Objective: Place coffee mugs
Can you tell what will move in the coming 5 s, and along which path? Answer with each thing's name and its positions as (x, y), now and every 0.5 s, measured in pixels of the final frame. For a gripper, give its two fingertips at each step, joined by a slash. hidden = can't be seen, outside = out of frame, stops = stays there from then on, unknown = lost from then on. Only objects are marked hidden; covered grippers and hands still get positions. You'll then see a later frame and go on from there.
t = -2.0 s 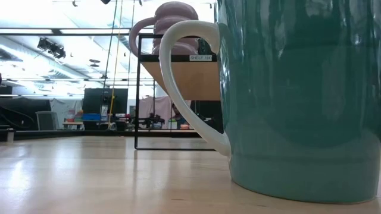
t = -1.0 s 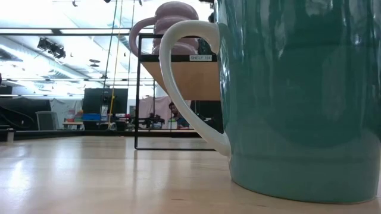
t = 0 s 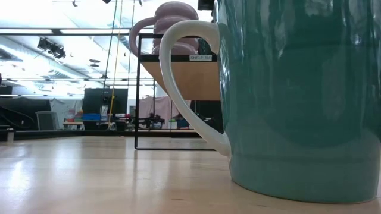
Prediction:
teal mug with white handle: (295, 86) (295, 86) (295, 86) (295, 86) (295, 86) (290, 86) (277, 87) (265, 87) (236, 85) (227, 85) (213, 86)
left gripper: outside outside outside outside outside outside outside (153, 36)/(173, 57) (158, 24)/(176, 49) (148, 13)/(169, 42) (158, 2)/(176, 23)
right gripper: outside outside outside outside outside outside outside (344, 71)/(333, 59) (302, 69)/(296, 62) (312, 78)/(307, 72) (276, 40)/(279, 62)

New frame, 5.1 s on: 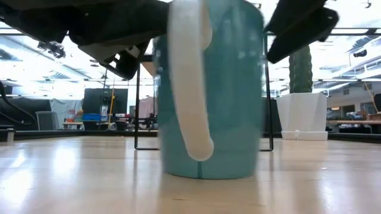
teal mug with white handle: (209, 86) (188, 88) (189, 88) (189, 88) (193, 89) (202, 90) (208, 91) (208, 91) (208, 91) (209, 90) (211, 88)
left gripper: (161, 0)/(179, 19) (173, 0)/(189, 20) outside outside outside outside outside outside outside outside outside
right gripper: (266, 30)/(271, 59) (239, 48)/(245, 71) (285, 21)/(286, 58) (248, 13)/(256, 9) (220, 37)/(253, 48) (279, 26)/(296, 31) (311, 15)/(315, 15) (277, 16)/(286, 30) (247, 38)/(261, 62) (245, 57)/(257, 73) (250, 60)/(258, 67)

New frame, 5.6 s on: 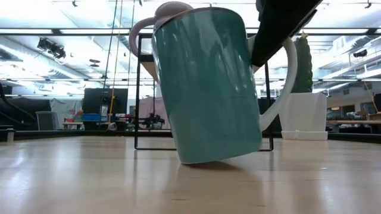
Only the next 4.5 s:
teal mug with white handle: (214, 85) (217, 60) (210, 0) (214, 1) (221, 8) (227, 15) (229, 21) (225, 24) stops
right gripper: (257, 62)/(260, 59) (263, 51)/(266, 48) outside outside outside outside (255, 10)/(254, 18) (253, 7)/(251, 17) (271, 2)/(274, 8) (280, 0)/(277, 10)

